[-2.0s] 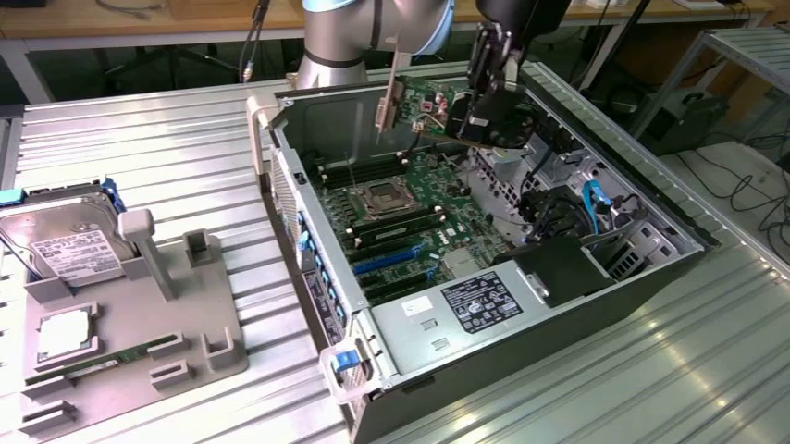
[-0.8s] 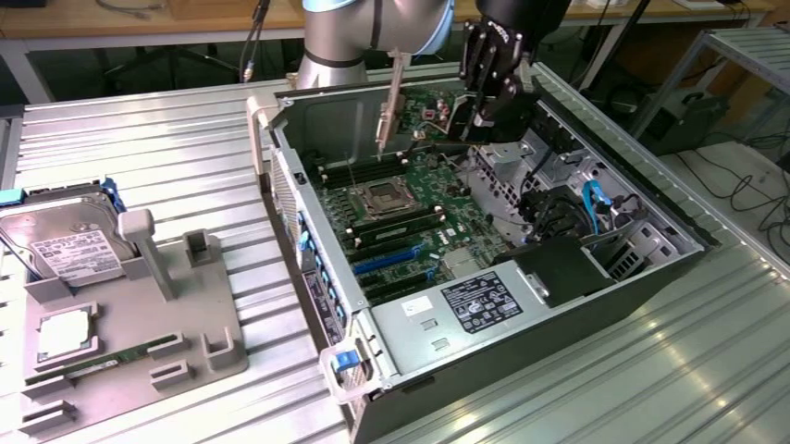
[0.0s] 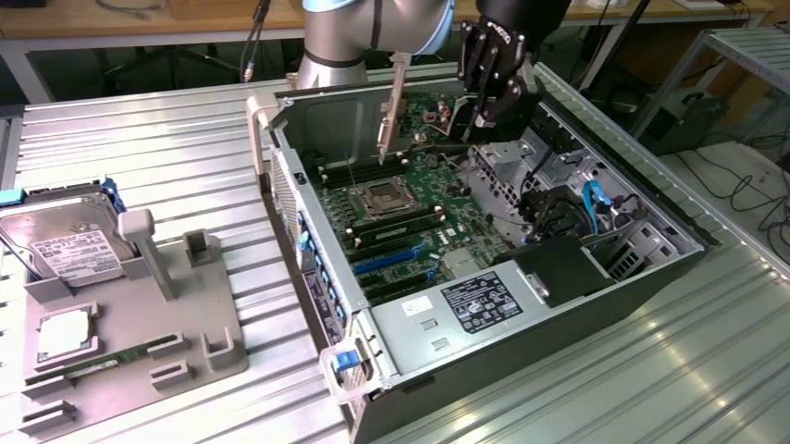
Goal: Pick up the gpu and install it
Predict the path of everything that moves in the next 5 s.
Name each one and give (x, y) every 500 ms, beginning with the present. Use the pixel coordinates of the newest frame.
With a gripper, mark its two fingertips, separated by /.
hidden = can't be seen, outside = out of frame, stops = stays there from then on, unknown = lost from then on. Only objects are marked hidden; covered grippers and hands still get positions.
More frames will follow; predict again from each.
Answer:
graphics card: (462, 116) (461, 118) (460, 120) (459, 122) (458, 124) (456, 126) (455, 128) (454, 130) (451, 132) (449, 134) (448, 138)
gripper: (466, 128)/(472, 139) (466, 132)/(473, 142) (464, 131)/(470, 142) (462, 130)/(468, 141) (461, 132)/(468, 143) (461, 134)/(468, 145) (459, 136)/(466, 147) (457, 138)/(464, 149) (455, 139)/(462, 150) (452, 141)/(459, 152) (450, 145)/(457, 156)

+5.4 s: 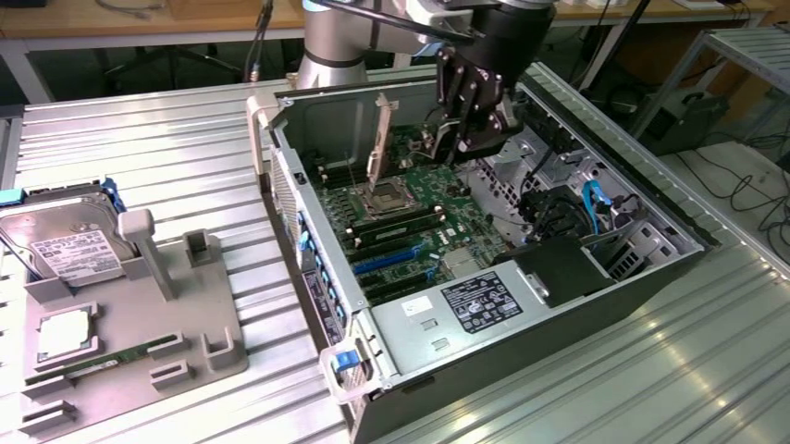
graphics card: (446, 141) (444, 144) (442, 147) (441, 150) (439, 152) (438, 154) (437, 156) (436, 158) (435, 160) stops
gripper: (449, 148)/(456, 159) (446, 153)/(453, 164) (445, 154)/(452, 166) (444, 157)/(450, 168) (442, 159)/(449, 170) (441, 160)/(448, 171) (440, 162)/(447, 173) (439, 163)/(446, 174) stops

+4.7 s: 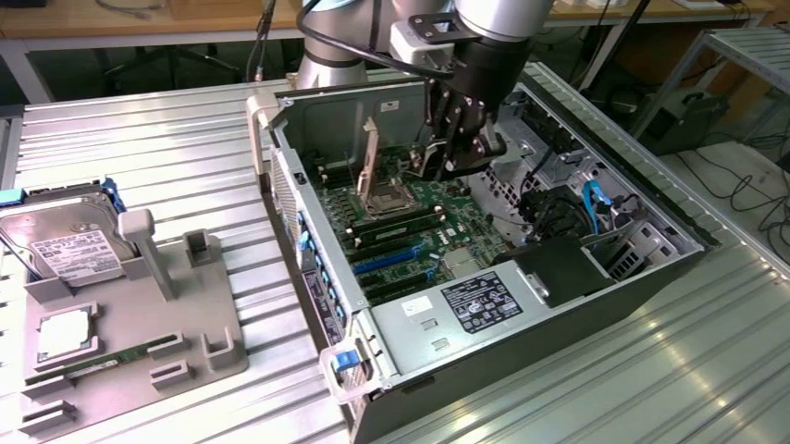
graphics card: (433, 162) (431, 165) (428, 168) (426, 172) (424, 176) (422, 181) (420, 186) (419, 192) (418, 197) (417, 200) (412, 205)
gripper: (437, 166)/(444, 177) (436, 168)/(442, 179) (433, 170)/(440, 181) (431, 174)/(438, 185) (429, 179)/(436, 190) (427, 185)/(433, 196) (425, 190)/(431, 201) (423, 196)/(429, 206) (423, 201)/(429, 212) (421, 204)/(428, 215) (418, 208)/(425, 218)

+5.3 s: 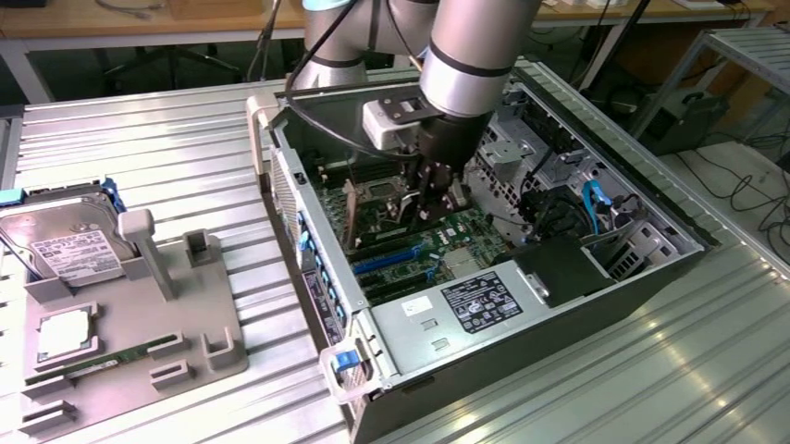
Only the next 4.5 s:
graphics card: (409, 208) (403, 213) (399, 217) (398, 221) (397, 224) (394, 229) (391, 233) (389, 237) stops
gripper: (413, 211)/(419, 222) (407, 217)/(414, 227) (405, 223)/(411, 234) (405, 227)/(411, 238) (404, 230)/(410, 241) (402, 233)/(408, 244) (399, 238)/(405, 249) (397, 241)/(402, 252) stops

